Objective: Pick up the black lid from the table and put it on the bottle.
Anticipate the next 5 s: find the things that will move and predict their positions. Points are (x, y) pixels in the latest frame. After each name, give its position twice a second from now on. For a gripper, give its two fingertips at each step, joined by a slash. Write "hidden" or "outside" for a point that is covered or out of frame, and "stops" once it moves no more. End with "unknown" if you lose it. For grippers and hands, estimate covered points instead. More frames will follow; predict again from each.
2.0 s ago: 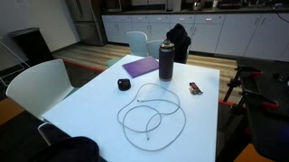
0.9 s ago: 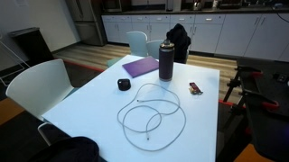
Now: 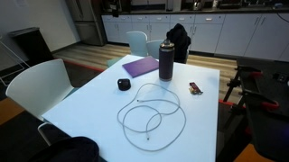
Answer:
black bottle lid: (124, 85) (124, 85) (124, 85) (124, 85) (124, 85) (124, 85) (124, 85) (124, 85) (123, 82) (121, 68) (122, 50)
gripper: (127, 13)/(115, 17) (125, 28)/(116, 34) (121, 54)/(114, 62) (123, 64)/(116, 72) (127, 70)/(121, 78) (128, 74)/(122, 82) (127, 76)/(122, 85) (125, 81)/(123, 85) (123, 81)/(122, 83) (122, 66)/(120, 68) (121, 45)/(118, 47)

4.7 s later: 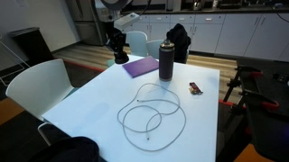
black bottle lid: (121, 58) (123, 43) (130, 39) (137, 36) (145, 34) (153, 31) (162, 33) (165, 34) (167, 35) stops
gripper: (121, 55)/(119, 57) (123, 40)/(120, 42) (136, 30)/(132, 32) (140, 31)/(136, 33) (144, 31)/(140, 32) (154, 29)/(151, 30) (163, 31)/(160, 32) (168, 32)/(164, 33) (169, 33)/(165, 34) stops

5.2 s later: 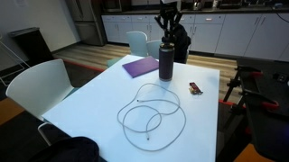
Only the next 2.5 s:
gripper: (170, 35)/(166, 36) (169, 37)/(165, 37) (171, 37)/(163, 38) (174, 28)/(159, 31) (177, 13)/(160, 16) (174, 9)/(157, 12)

